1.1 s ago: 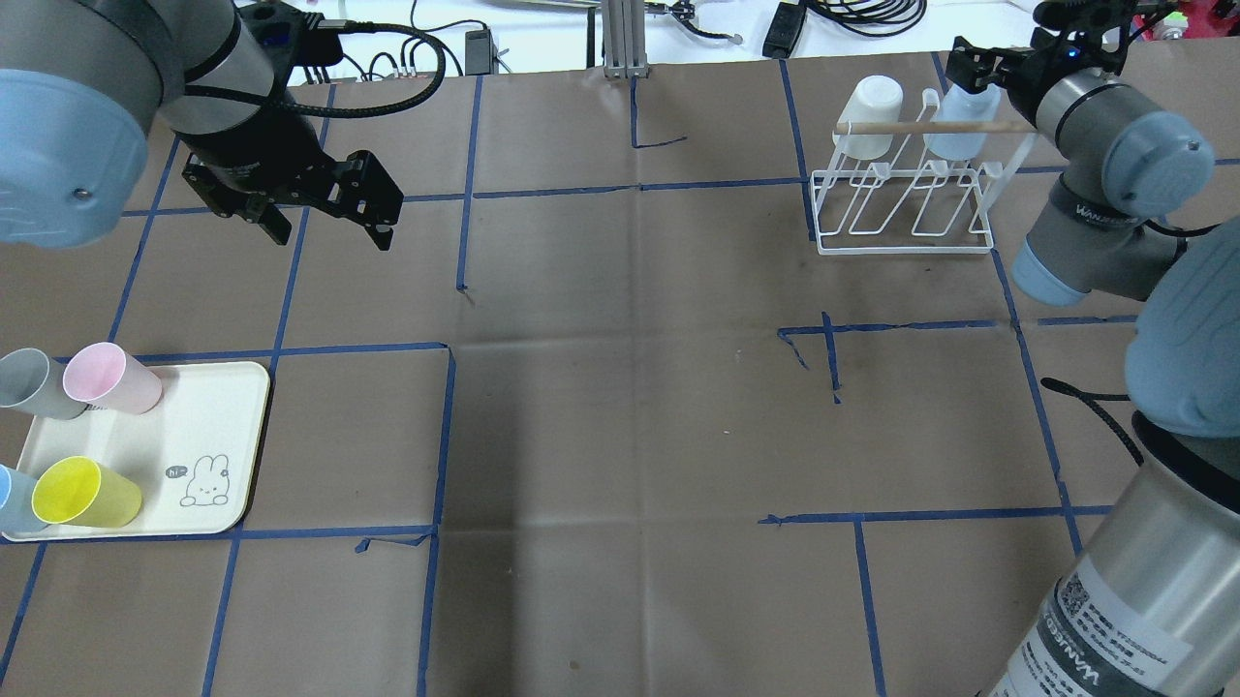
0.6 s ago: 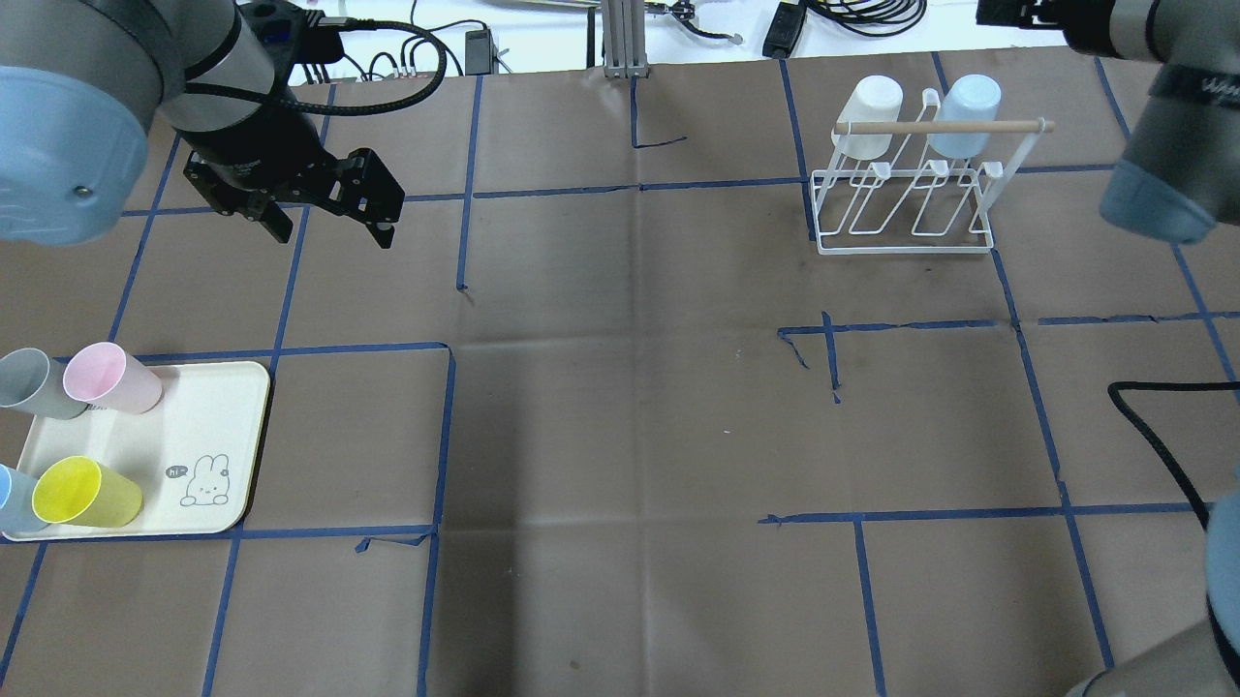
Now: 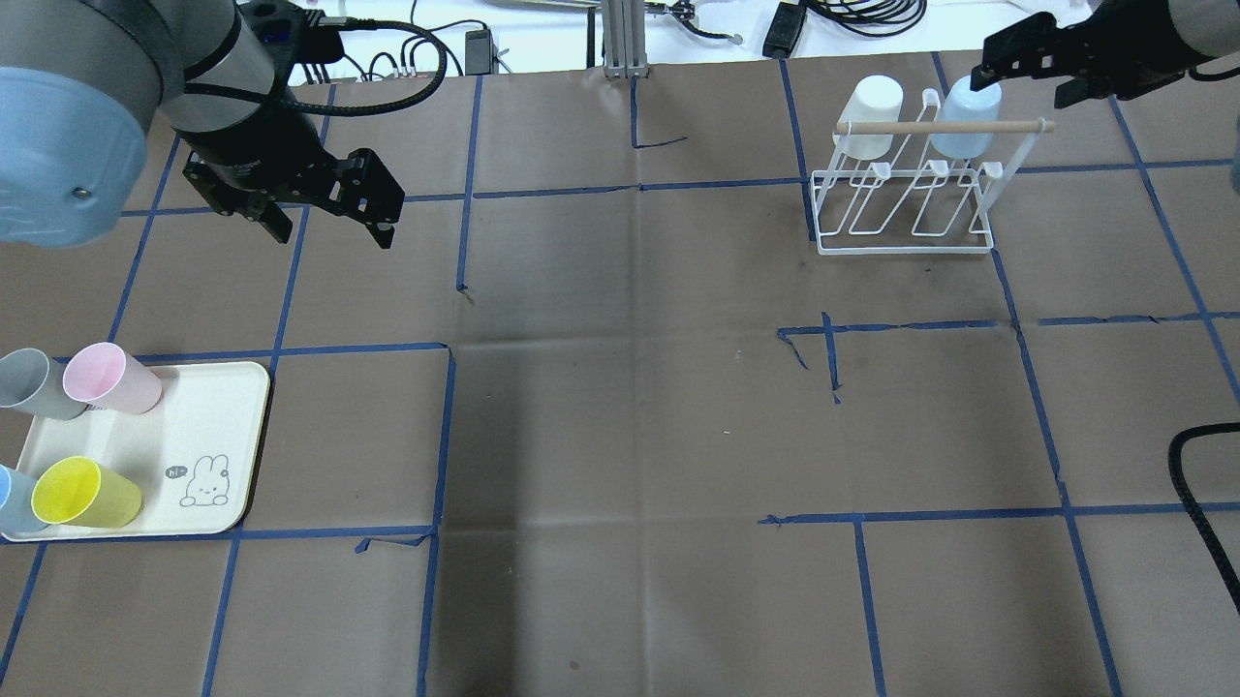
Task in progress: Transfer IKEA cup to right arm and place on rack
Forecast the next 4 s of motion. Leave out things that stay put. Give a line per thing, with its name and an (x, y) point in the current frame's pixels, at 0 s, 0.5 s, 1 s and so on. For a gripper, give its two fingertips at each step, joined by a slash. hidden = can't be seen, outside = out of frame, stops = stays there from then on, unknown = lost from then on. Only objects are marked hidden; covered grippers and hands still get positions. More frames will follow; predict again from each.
robot's right gripper: (974, 82)/(1051, 99) (978, 190)/(1064, 210) (930, 207)/(1027, 217) (875, 204)/(972, 213) (842, 207)/(942, 209) (836, 216)/(936, 214) stops

